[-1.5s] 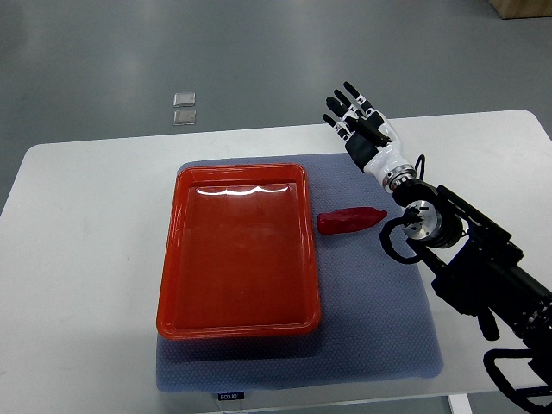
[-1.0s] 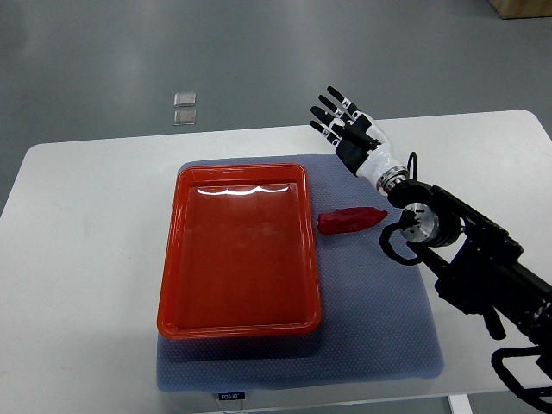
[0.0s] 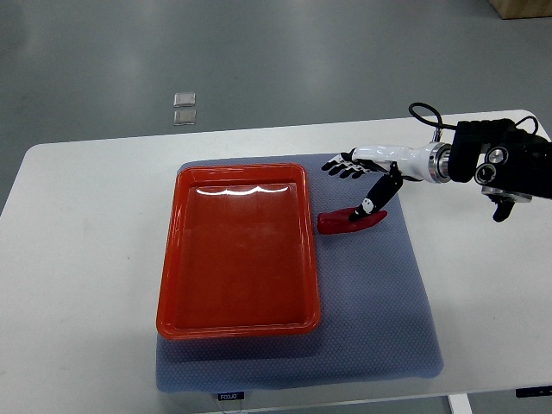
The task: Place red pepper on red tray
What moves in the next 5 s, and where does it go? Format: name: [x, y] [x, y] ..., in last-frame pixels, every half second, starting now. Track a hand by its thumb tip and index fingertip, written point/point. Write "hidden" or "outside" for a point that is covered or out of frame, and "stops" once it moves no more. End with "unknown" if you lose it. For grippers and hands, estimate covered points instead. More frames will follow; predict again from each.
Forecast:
red pepper: [349, 221] [349, 221] [349, 221] [349, 221] [346, 195] [343, 169] [257, 193] [222, 216] [233, 229] [239, 235] [241, 235]
black and white robot hand: [353, 217]/[323, 168] [359, 234]/[332, 185] [355, 235]/[329, 191] [351, 238]/[329, 203] [349, 210]/[328, 180] [347, 182]/[328, 157] [263, 204]/[243, 181] [228, 228]/[206, 203] [239, 244]/[213, 211] [225, 205]/[208, 159] [288, 143]/[285, 101]

